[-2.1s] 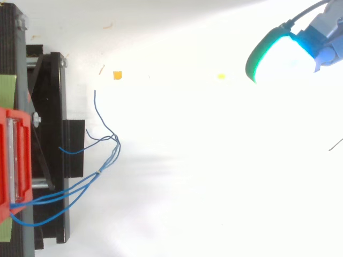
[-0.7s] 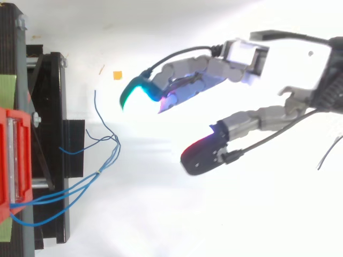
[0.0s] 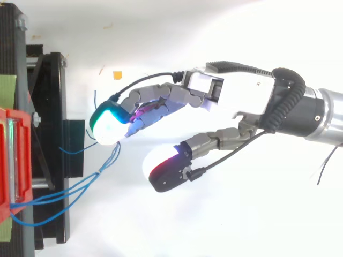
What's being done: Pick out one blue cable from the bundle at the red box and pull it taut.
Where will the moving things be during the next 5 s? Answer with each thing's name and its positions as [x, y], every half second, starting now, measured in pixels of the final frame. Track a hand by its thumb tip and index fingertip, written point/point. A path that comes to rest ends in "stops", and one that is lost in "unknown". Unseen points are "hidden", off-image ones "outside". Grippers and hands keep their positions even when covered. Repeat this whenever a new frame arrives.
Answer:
blue cable: [98, 172] [98, 172] [98, 172] [98, 172] [98, 173] [99, 174] [100, 174] [103, 180] [106, 188] [108, 196] [108, 200]
blue cable: [87, 185] [87, 185] [87, 185] [87, 185] [88, 185] [88, 186] [88, 187] [90, 192] [91, 199] [92, 206] [92, 209]
blue cable: [94, 179] [94, 179] [94, 179] [94, 179] [95, 180] [95, 181] [96, 182] [98, 187] [100, 195] [102, 202] [102, 206]
robot hand with glowing fingertips: [147, 175]/[104, 142] [128, 175]/[93, 149] [116, 183]/[84, 164] [107, 194]/[76, 181] [106, 199]/[75, 186] [106, 206]/[75, 190] [109, 211]/[75, 193] [108, 211]/[79, 199] [111, 217]/[83, 207] [112, 218]/[88, 213] [110, 219]/[93, 216]

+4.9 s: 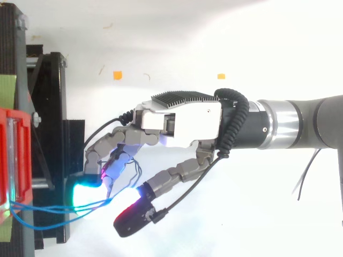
blue cable: [108, 200] [108, 203] [111, 216] [108, 205] [105, 186] [105, 174] [108, 175] [108, 176] [109, 175] [107, 171] [106, 168]
blue cable: [92, 209] [92, 211] [93, 222] [91, 213] [90, 197] [90, 187] [92, 187] [92, 189] [93, 188] [92, 184] [92, 182]
blue cable: [102, 205] [102, 211] [103, 225] [105, 210] [102, 193] [99, 184] [96, 189] [97, 191] [97, 190] [97, 186] [96, 183]
robot hand with glowing fingertips: [110, 218]/[92, 215] [111, 220]/[95, 221] [123, 227]/[106, 232] [113, 218]/[95, 223] [112, 199]/[94, 204] [114, 185]/[99, 189] [122, 182]/[109, 187] [123, 184]/[109, 188] [127, 182]/[114, 186] [130, 177]/[115, 178] [131, 175]/[114, 174]

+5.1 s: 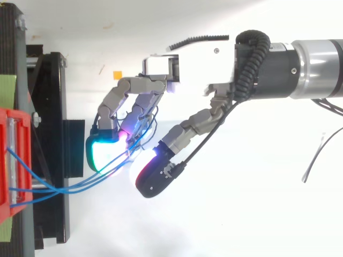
blue cable: [106, 168] [106, 168] [107, 168] [108, 170] [108, 169] [108, 169] [108, 169] [108, 170] [109, 171] [111, 177] [111, 164]
blue cable: [92, 182] [92, 183] [92, 188] [85, 200] [80, 200] stops
blue cable: [96, 183] [96, 184] [96, 187] [94, 212] [92, 218] [91, 218] [91, 218] [90, 218] [90, 218] [89, 218] [85, 218]
robot hand with glowing fingertips: [131, 176]/[114, 174] [121, 169]/[116, 174] [122, 171]/[118, 173] [132, 178]/[121, 178] [132, 180]/[120, 177] [126, 175]/[118, 176] [118, 169]/[119, 176] [118, 171]/[119, 177] [120, 173]/[121, 177] [131, 175]/[132, 179] [135, 157]/[138, 162]

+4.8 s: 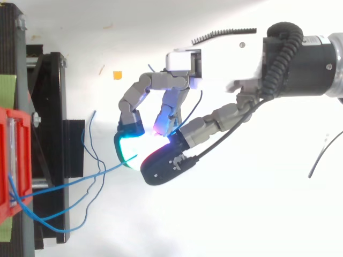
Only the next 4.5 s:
blue cable: [112, 169] [109, 157] [108, 156] stops
robot hand with glowing fingertips: [137, 163]/[140, 168] [132, 148]/[136, 154] stops

